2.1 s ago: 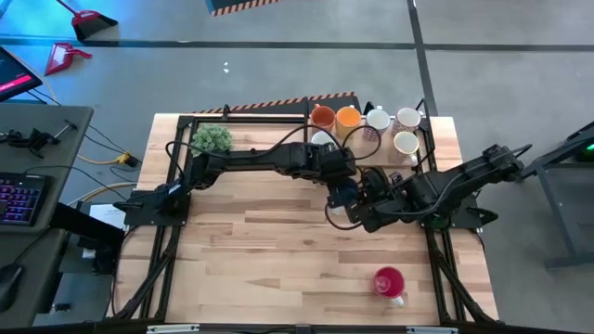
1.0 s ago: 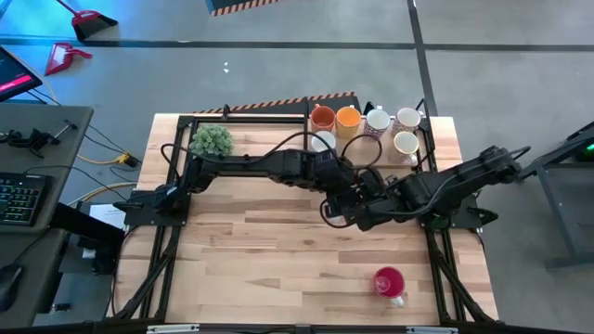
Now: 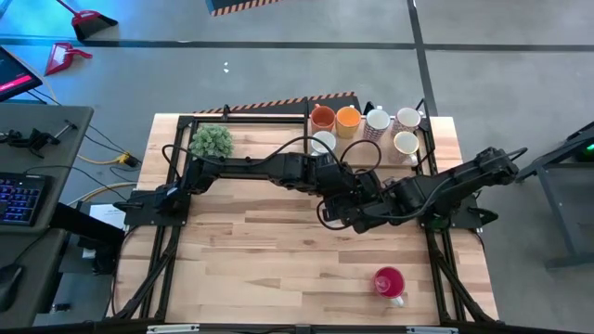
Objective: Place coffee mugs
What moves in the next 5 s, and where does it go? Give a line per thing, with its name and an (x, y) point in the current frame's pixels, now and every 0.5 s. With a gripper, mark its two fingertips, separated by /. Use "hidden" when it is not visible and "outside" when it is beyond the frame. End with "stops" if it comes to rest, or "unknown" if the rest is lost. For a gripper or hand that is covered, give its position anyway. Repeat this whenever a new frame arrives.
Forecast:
white mug with blue interior: (337, 212) (338, 212) (340, 209) (342, 205) (345, 198) (350, 176) (352, 155) (351, 148) stops
robot's left gripper: (343, 190)/(343, 190) (343, 188)/(344, 190) (348, 180)/(349, 182) (347, 175)/(348, 177) (328, 161)/(330, 167) (290, 179)/(292, 187) (275, 206)/(277, 213) (266, 224)/(268, 230) (258, 228)/(261, 235) (255, 226)/(258, 232) (252, 224)/(255, 231)
robot's right gripper: (351, 199)/(352, 199) (351, 198)/(351, 198) (351, 194)/(351, 194) (354, 192)/(354, 192) (357, 190)/(357, 190) (362, 164)/(362, 164) (362, 142)/(362, 142) (361, 138)/(361, 138) stops

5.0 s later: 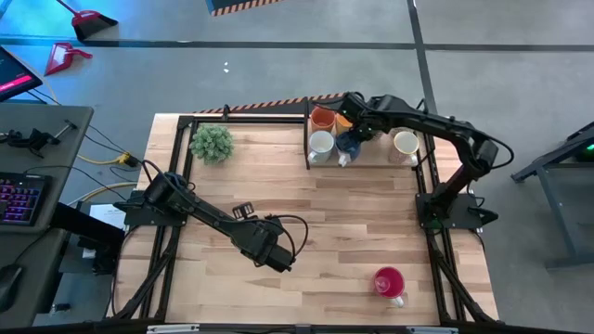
robot's left gripper: (252, 224)/(255, 231) (252, 225)/(255, 231) (252, 224)/(255, 231) (252, 224)/(254, 231) (252, 224)/(254, 231) (245, 211)/(248, 217) (247, 217)/(249, 224) (268, 232)/(268, 240) (294, 209)/(294, 216) (300, 218)/(301, 225) (301, 215)/(302, 222)
robot's right gripper: (356, 136)/(356, 136) (358, 137)/(358, 137) (358, 138)/(358, 138) (355, 140)/(359, 138) (354, 136)/(359, 133) (369, 134)/(374, 129) (367, 178)/(369, 172) (368, 218)/(368, 212) (373, 223)/(373, 217) (379, 224)/(378, 218) (386, 227)/(386, 221)

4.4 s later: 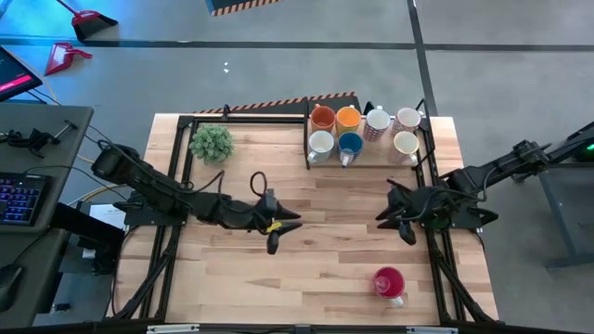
robot's left gripper: (301, 217)/(302, 224) (301, 218)/(302, 224) (307, 214)/(309, 220) (345, 231)/(346, 238) (359, 227)/(359, 233) (367, 234)/(369, 240) (378, 250)/(378, 257) (380, 262)/(380, 269) (381, 274)/(382, 281) (385, 246)/(384, 253) (327, 196)/(328, 200)
robot's right gripper: (377, 227)/(377, 221) (385, 224)/(386, 218) (391, 226)/(391, 221) (388, 214)/(389, 208) (390, 218)/(391, 212) (391, 220)/(392, 214) (394, 219)/(395, 213) (395, 221)/(395, 215) (397, 225)/(397, 219) (395, 226)/(395, 220) (390, 218)/(390, 213)

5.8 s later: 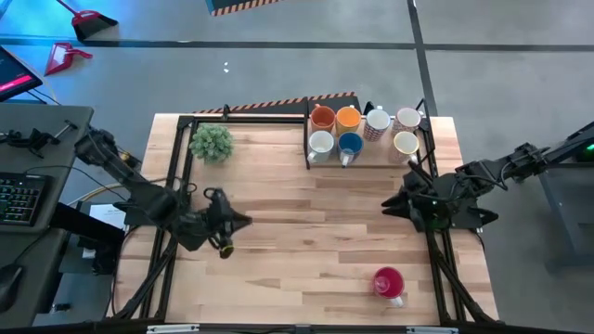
mug with crimson interior: (388, 284) (388, 284) (388, 284) (388, 284) (388, 285) (384, 275) (377, 257) (374, 223) (375, 178) (376, 161) (375, 156)
robot's left gripper: (252, 217)/(252, 220) (260, 226)/(260, 228) (276, 221)/(276, 224) (277, 220)/(277, 223) (277, 222)/(277, 225) stops
robot's right gripper: (382, 212)/(382, 207) (387, 224)/(387, 219) (389, 259)/(390, 253) (392, 265)/(393, 258) (390, 273)/(390, 266) (385, 276)/(386, 269) (375, 257)/(375, 256) (378, 207)/(378, 207) (379, 163)/(379, 163) (383, 149)/(383, 149) (380, 145)/(380, 145)

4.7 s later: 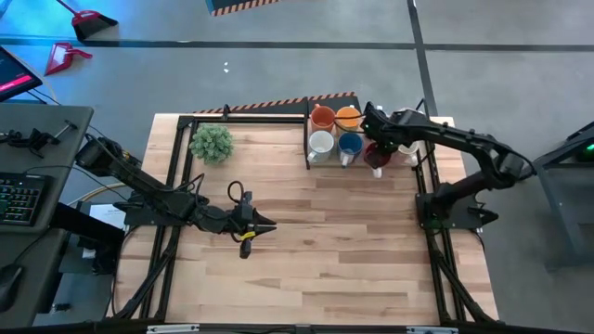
robot's right gripper: (382, 149)/(382, 149) (380, 141)/(381, 140) (379, 143)/(381, 141) (381, 145)/(383, 143) (379, 144)/(381, 142) (380, 142)/(384, 137) (376, 135)/(381, 131) (376, 137)/(381, 132) (348, 194)/(349, 186) (329, 221)/(330, 214) (331, 227)/(332, 219)

